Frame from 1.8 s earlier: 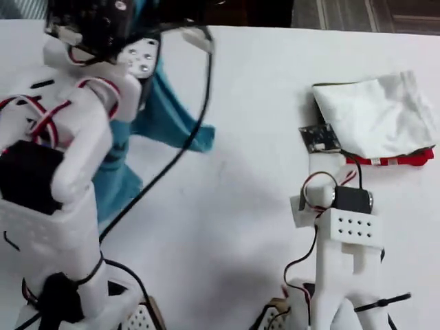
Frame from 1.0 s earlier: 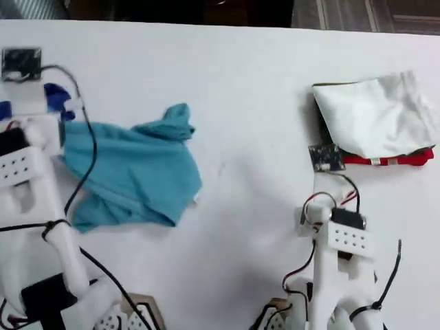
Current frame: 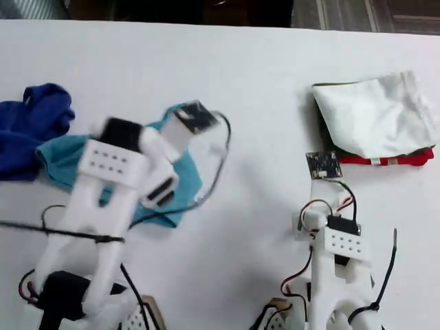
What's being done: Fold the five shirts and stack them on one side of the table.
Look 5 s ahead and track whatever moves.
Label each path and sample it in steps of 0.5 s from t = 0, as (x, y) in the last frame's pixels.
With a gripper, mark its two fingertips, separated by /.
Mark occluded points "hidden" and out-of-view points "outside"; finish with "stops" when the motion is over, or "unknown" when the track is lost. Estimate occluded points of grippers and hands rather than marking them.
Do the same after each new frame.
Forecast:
teal shirt: (129, 172) (129, 172) (125, 169) (123, 168) (123, 168) (124, 169) (124, 169) (124, 169) (124, 169) (123, 168) (121, 167)
left gripper: (170, 185)/(157, 171) (184, 202)/(171, 189) (150, 192)/(141, 185) (165, 200)/(156, 189) (186, 209)/(176, 195) (174, 204)/(166, 192) (175, 206)/(166, 193) (174, 205)/(166, 194) (172, 205)/(167, 198) (146, 196)/(142, 191) (104, 180)/(99, 176)
right gripper: (303, 214)/(309, 214) (303, 214)/(309, 214) (303, 214)/(309, 214) (303, 214)/(309, 214) (303, 214)/(309, 214) (303, 214)/(309, 214) (303, 214)/(309, 214) (303, 214)/(309, 214) (303, 214)/(309, 214) (301, 210)/(307, 210) (297, 204)/(304, 203)

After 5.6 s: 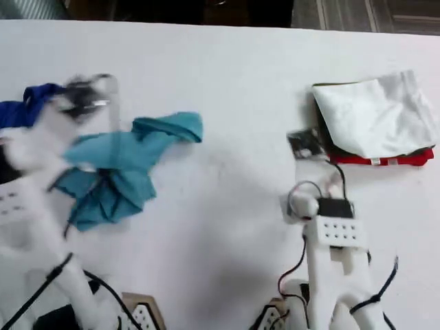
teal shirt: (118, 165) (106, 169) (94, 173) (87, 175) (89, 175) (89, 175) (91, 174) (91, 174) (94, 173) (106, 166) (131, 149)
left gripper: (52, 162)/(47, 157) outside outside outside (2, 184)/(0, 180) (2, 184)/(0, 180) (10, 179)/(5, 177) (12, 179)/(7, 177) (14, 178)/(9, 176) (26, 172)/(21, 171) (43, 155)/(38, 154)
right gripper: (293, 197)/(300, 195) (243, 172)/(253, 168) (193, 148)/(205, 140) (175, 125)/(186, 118) (191, 114)/(200, 108) (165, 130)/(175, 122) (206, 101)/(217, 95) (190, 110)/(199, 105) (169, 124)/(175, 119) (190, 115)/(196, 111) (224, 94)/(229, 92)

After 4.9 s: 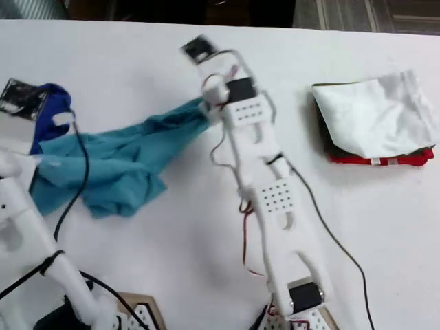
teal shirt: (116, 160) (189, 107) (188, 126) (184, 138) (184, 138) (185, 139) (181, 135) (165, 118) stops
left gripper: (36, 168)/(30, 166) (74, 105)/(68, 104) (58, 127)/(53, 126) (64, 142)/(58, 141) (61, 140)/(55, 139) (64, 144)/(59, 144) (67, 147)/(61, 146) stops
right gripper: (207, 107)/(212, 104) (290, 45)/(296, 44) (289, 32)/(295, 30) (244, 83)/(260, 77) (214, 123)/(229, 114) (203, 151)/(215, 142) (209, 130)/(214, 126) (206, 82)/(212, 79) (197, 114)/(207, 108) (190, 137)/(202, 127) (187, 124)/(200, 115)

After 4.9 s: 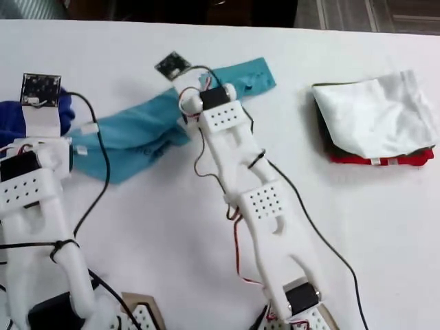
teal shirt: (163, 120) (163, 120) (163, 121) (167, 124) (188, 148) (188, 151) (188, 151) (187, 145) (186, 138) (185, 134) (185, 134)
left gripper: (68, 149)/(63, 148) (68, 149)/(63, 148) (65, 146)/(59, 146) (58, 144)/(53, 143) (67, 169)/(62, 168) (69, 166)/(63, 165) (69, 166)/(63, 165) (68, 162)/(62, 161) (67, 158)/(61, 157) (71, 157)/(66, 156) (71, 157)/(66, 156)
right gripper: (187, 124)/(200, 115) (189, 124)/(199, 117) (204, 110)/(209, 107) (226, 103)/(231, 100) (232, 188)/(238, 185) (253, 204)/(265, 197) (237, 171)/(250, 166) (234, 145)/(243, 141) (231, 120)/(236, 117) (230, 110)/(238, 107) (234, 122)/(247, 114)

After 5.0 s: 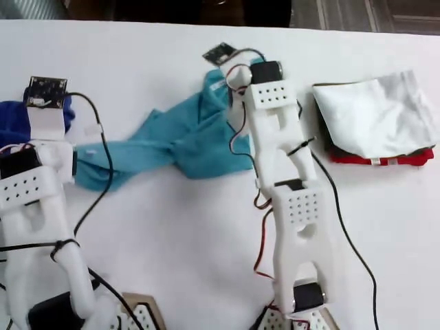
teal shirt: (185, 134) (185, 134) (185, 134) (186, 134) (186, 128) (206, 113) (235, 154) (231, 212) (230, 211) (222, 189) (211, 157)
left gripper: (71, 157)/(66, 156) (71, 157)/(66, 156) (71, 157)/(66, 156) (76, 156)/(71, 155) (91, 156)/(86, 154) (102, 124)/(96, 122) (76, 130)/(68, 127) (34, 157)/(24, 153) (43, 152)/(34, 148) (82, 118)/(73, 116) (90, 75)/(83, 73)
right gripper: (234, 122)/(247, 114) (233, 156)/(244, 149) (233, 163)/(241, 158) (233, 157)/(238, 154) (263, 107)/(268, 105) (310, 60)/(317, 58) (373, 89)/(388, 91) (411, 184)/(423, 187) (396, 159)/(412, 165) (349, 90)/(363, 91) (325, 49)/(335, 49)

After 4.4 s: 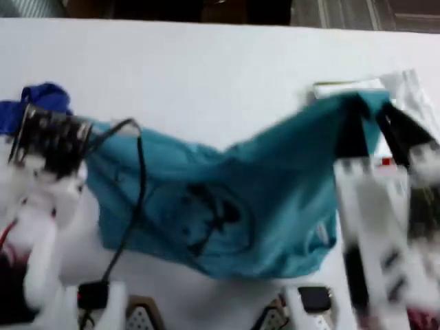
teal shirt: (224, 196) (213, 163) (201, 131) (204, 134) (205, 145) (206, 153) (207, 159) (208, 167) (208, 173) stops
left gripper: (80, 127)/(71, 125) (89, 84)/(81, 81) (98, 40)/(91, 38) (109, 57)/(103, 55) (121, 88)/(115, 86) (122, 104)/(117, 102) (117, 121)/(112, 119) (112, 149)/(107, 146) (108, 172)/(103, 169) (107, 191)/(102, 188) (103, 191)/(92, 183)
right gripper: (353, 98)/(368, 100) (330, 57)/(341, 57) (306, 16)/(313, 15) (290, 25)/(296, 23) (278, 61)/(284, 60) (278, 84)/(284, 82) (290, 102)/(295, 100) (294, 137)/(300, 135) (299, 166)/(305, 164) (295, 200)/(300, 198) (296, 204)/(306, 201)

